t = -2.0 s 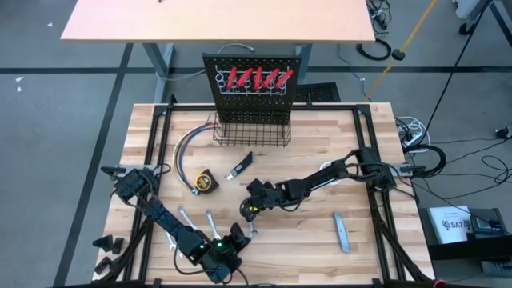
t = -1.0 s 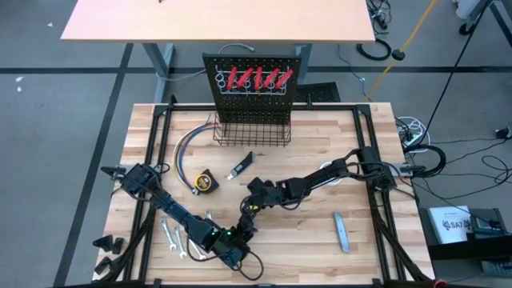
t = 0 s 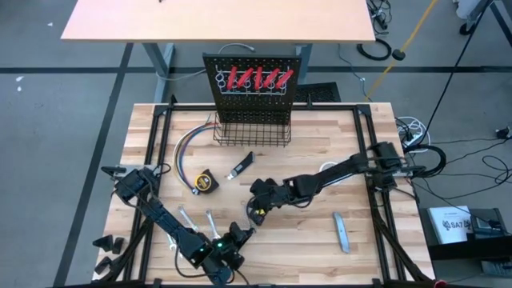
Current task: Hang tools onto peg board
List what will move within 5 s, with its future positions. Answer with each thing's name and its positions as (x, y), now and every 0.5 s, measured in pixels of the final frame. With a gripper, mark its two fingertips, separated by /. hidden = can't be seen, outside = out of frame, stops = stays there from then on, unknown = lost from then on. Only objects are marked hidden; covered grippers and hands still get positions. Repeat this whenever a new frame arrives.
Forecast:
large silver wrench: (249, 218) (255, 228) (260, 234) (262, 226) (263, 224) (264, 221) (265, 220) stops
robot's left gripper: (252, 232)/(252, 233) (250, 239)/(250, 239) (263, 255)/(262, 255) (263, 246)/(263, 246) (266, 244)/(266, 244) (266, 241)/(266, 241) (267, 241)/(267, 241) (255, 241)/(255, 243) (243, 226)/(247, 235) (261, 224)/(262, 234) (264, 225)/(265, 235)
robot's right gripper: (249, 206)/(249, 206) (265, 205)/(265, 205) (273, 233)/(272, 232) (270, 230)/(268, 223) (265, 223)/(263, 215) (263, 226)/(261, 219) (261, 224)/(261, 222) stops

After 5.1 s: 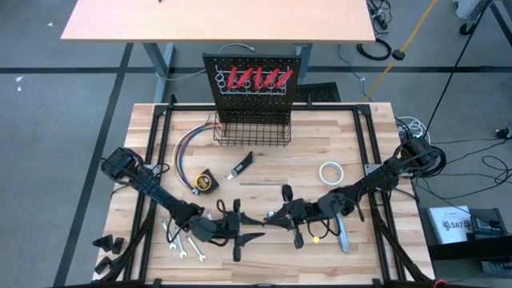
large silver wrench: (268, 219) (268, 210) (269, 215) (258, 185) (248, 156) (238, 141) (229, 131) (222, 122) (224, 120) (226, 118) (226, 116)
robot's left gripper: (265, 223)/(265, 233) (269, 215)/(270, 224) (269, 218)/(269, 220) (265, 196)/(265, 197) (248, 164)/(249, 165) (242, 136)/(242, 137) (228, 134)/(228, 134) stops
robot's right gripper: (264, 221)/(264, 220) (263, 211)/(263, 211) (263, 215)/(263, 209) (274, 211)/(274, 200) (273, 203)/(275, 192) (274, 190)/(276, 180) (272, 167)/(275, 157) (264, 162)/(266, 153) stops

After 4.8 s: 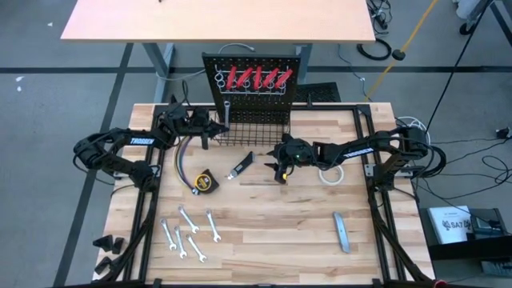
large silver wrench: (227, 117) (225, 114) (224, 112) (226, 109) (227, 105) stops
robot's left gripper: (229, 129)/(229, 130) (226, 125)/(226, 125) (226, 123)/(226, 123) (224, 120)/(226, 123) (222, 121)/(224, 124) (218, 123)/(217, 129) (222, 162)/(219, 171) (217, 200)/(214, 208) (209, 214)/(207, 222) (202, 221)/(199, 229) (201, 216)/(199, 225)
robot's right gripper: (264, 164)/(267, 155) (265, 166)/(267, 157) (264, 166)/(267, 157) (264, 166)/(267, 157) (265, 168)/(267, 159) (265, 169)/(268, 161) (258, 180)/(259, 171) (254, 194)/(253, 183) (233, 221)/(231, 211) (216, 211)/(216, 210) (210, 215)/(210, 215)

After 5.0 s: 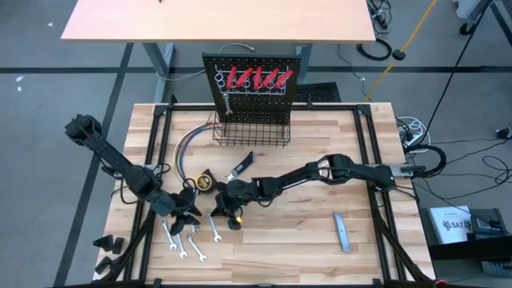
robot's left gripper: (201, 216)/(199, 225) (202, 214)/(201, 223) (202, 214)/(201, 223) (202, 214)/(201, 223) (202, 214)/(201, 223) (202, 215)/(200, 223) (202, 215)/(200, 223) (201, 217)/(200, 226) (212, 222)/(207, 231) (217, 221)/(211, 229) (216, 223)/(214, 226)
robot's right gripper: (210, 215)/(210, 215) (211, 215)/(211, 215) (207, 208)/(207, 208) (205, 208)/(205, 208) (204, 206)/(204, 206) (204, 207)/(204, 207) (206, 210)/(206, 210) (211, 207)/(211, 207) stops

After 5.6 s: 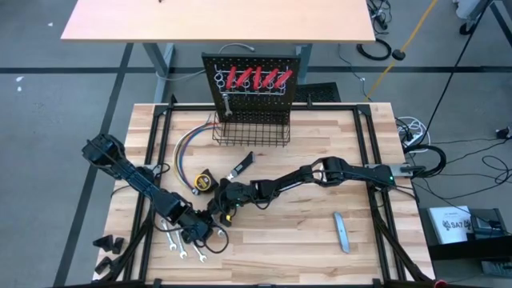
medium silver wrench: (215, 222) (214, 221) hidden hidden hidden hidden (215, 205) (230, 190) (234, 186) stops
robot's left gripper: (216, 226)/(216, 226) (218, 225)/(217, 228) (217, 220)/(214, 224) (220, 218)/(218, 220) (220, 220)/(220, 220) (219, 221)/(218, 221) (218, 206)/(218, 206) (235, 191)/(235, 190) (239, 189)/(239, 189) (240, 189)/(240, 189) (244, 188)/(244, 188)
robot's right gripper: (211, 206)/(211, 206) (211, 206)/(211, 206) (211, 205)/(211, 205) (211, 205)/(211, 205) (211, 206)/(211, 206) (224, 209)/(223, 206) (246, 200)/(246, 196) (254, 206)/(253, 204) (248, 202)/(247, 200) (249, 205)/(248, 198) (243, 206)/(242, 198)

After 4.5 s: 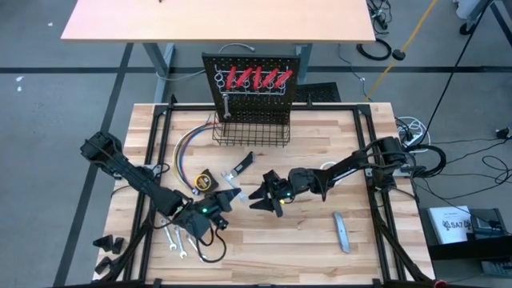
medium silver wrench: (234, 187) (237, 188) (238, 188) (238, 189) (243, 183) (245, 187) stops
robot's left gripper: (240, 189)/(240, 189) (244, 188)/(244, 188) (244, 191)/(244, 191) (246, 195)/(244, 195) (238, 195)/(236, 197) (236, 205)/(236, 214) (235, 193)/(234, 204) (245, 184)/(246, 194) (256, 188)/(256, 198) (256, 190)/(256, 191) (255, 186)/(255, 187)
robot's right gripper: (249, 205)/(248, 198) (243, 206)/(242, 198) (242, 205)/(241, 201) (243, 204)/(243, 204) (244, 195)/(244, 195) (246, 194)/(246, 194) stops

